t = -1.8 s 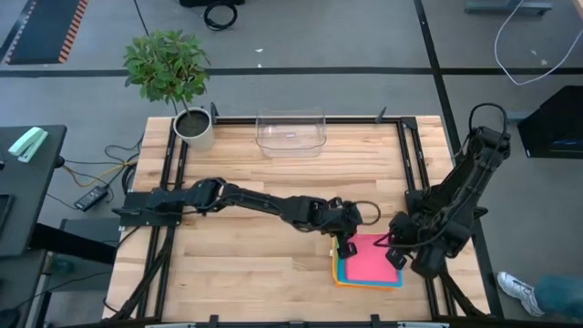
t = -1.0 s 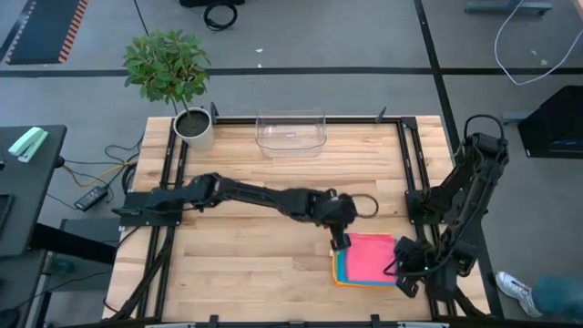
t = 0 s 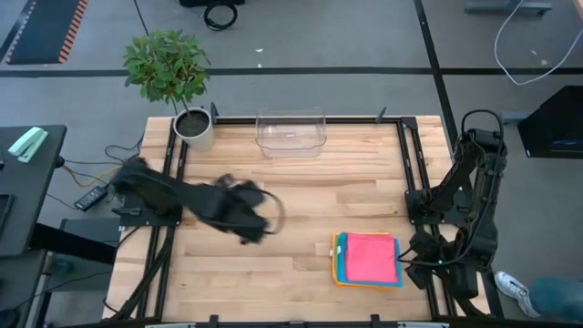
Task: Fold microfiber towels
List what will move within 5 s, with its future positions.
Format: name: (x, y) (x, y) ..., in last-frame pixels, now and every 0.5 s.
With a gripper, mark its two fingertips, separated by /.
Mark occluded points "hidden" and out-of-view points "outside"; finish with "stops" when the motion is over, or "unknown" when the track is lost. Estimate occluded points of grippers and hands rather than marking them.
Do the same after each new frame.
robot's left gripper: (250, 198)/(257, 211) (289, 222)/(294, 226) (324, 245)/(335, 253) (333, 259)/(347, 266) (336, 264)/(350, 274) (335, 261)/(349, 268) (334, 254)/(349, 260) stops
robot's right gripper: (407, 271)/(414, 262) (395, 262)/(407, 253) (390, 261)/(403, 253) (386, 263)/(398, 255) (385, 262)/(397, 254) (385, 262)/(397, 254) (381, 259)/(394, 252) (378, 258)/(392, 251) (372, 258)/(386, 252) (379, 260)/(394, 253) (381, 261)/(396, 255)

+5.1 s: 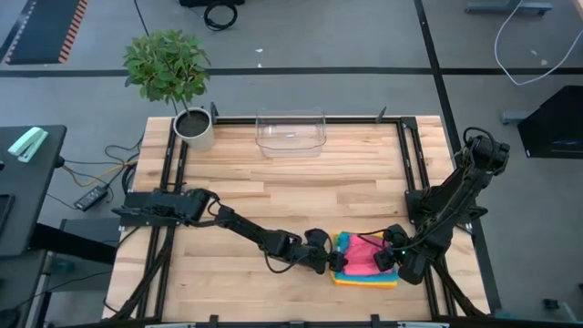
stack of folded microfiber towels: (363, 259) (361, 259) (357, 260) (355, 254) (343, 223) (325, 179) (307, 134) (294, 121) (289, 128) (291, 133) (291, 134)
robot's left gripper: (332, 256)/(347, 260) (335, 256)/(349, 259) (340, 259)/(343, 260) (341, 255)/(344, 256) (340, 240)/(343, 241) (327, 198)/(330, 199) (298, 135)/(302, 137) (281, 125)/(283, 125) (276, 131)/(279, 132) (262, 122)/(277, 126) (263, 112)/(278, 119)
robot's right gripper: (381, 261)/(395, 255) (372, 259)/(386, 254) (365, 259)/(370, 257) (366, 256)/(369, 254) (362, 239)/(366, 237) (347, 195)/(351, 194) (321, 132)/(324, 131) (301, 118)/(304, 117) (300, 127)/(304, 126) (304, 131)/(307, 130) (302, 132)/(309, 130)

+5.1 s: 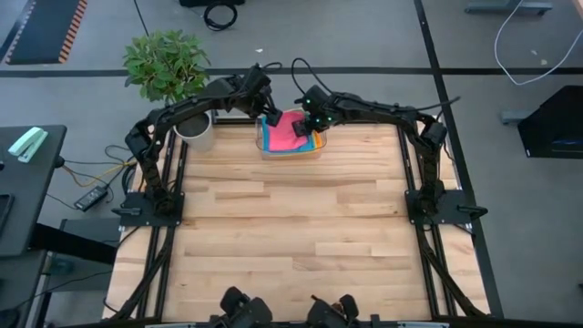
robot's left gripper: (263, 112)/(277, 119) (264, 112)/(276, 119) (300, 123)/(301, 125) (300, 119)/(300, 119) (302, 122)/(302, 123) (282, 130)/(282, 130) (289, 130)/(289, 130) (304, 137)/(304, 138) (310, 147)/(310, 147) (291, 147)/(291, 148) (239, 163)/(239, 163)
robot's right gripper: (301, 132)/(310, 130) (307, 124)/(320, 121) (329, 102)/(339, 99) (353, 105)/(353, 105) (347, 116)/(348, 115) (354, 118)/(354, 118) (358, 131)/(358, 131) (352, 136)/(352, 135) (351, 143)/(351, 143) (344, 162)/(344, 162) (344, 178)/(344, 177)

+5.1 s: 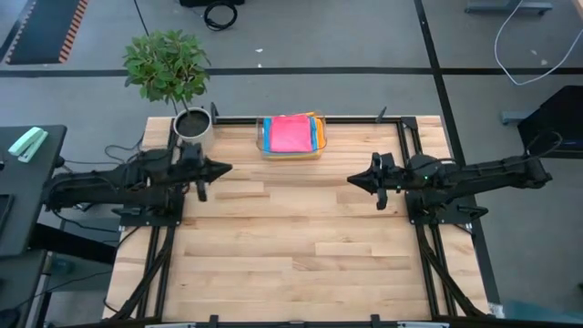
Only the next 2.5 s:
robot's left gripper: (234, 166)/(234, 166) (221, 174)/(221, 174) (228, 180)/(228, 180) stops
robot's right gripper: (346, 179)/(346, 179) (357, 179)/(357, 179) (359, 185)/(359, 184) stops

